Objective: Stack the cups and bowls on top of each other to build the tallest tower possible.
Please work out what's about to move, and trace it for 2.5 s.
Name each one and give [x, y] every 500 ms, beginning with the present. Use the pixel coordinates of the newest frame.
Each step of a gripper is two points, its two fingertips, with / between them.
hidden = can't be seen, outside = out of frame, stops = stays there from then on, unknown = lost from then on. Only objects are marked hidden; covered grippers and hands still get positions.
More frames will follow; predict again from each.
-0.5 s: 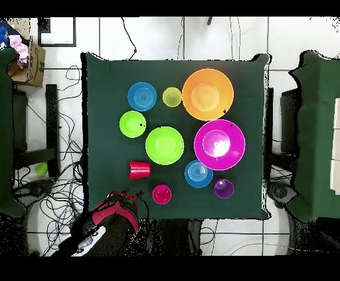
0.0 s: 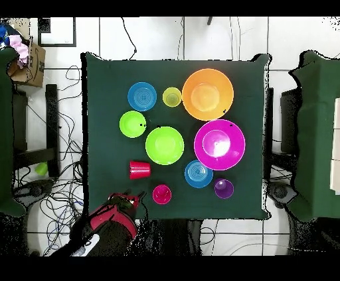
gripper: [132, 190]/[142, 192] [136, 194]/[145, 195] [135, 197]/[143, 198] [136, 201]/[141, 202] [140, 202]/[145, 203] [147, 202]/[152, 204]

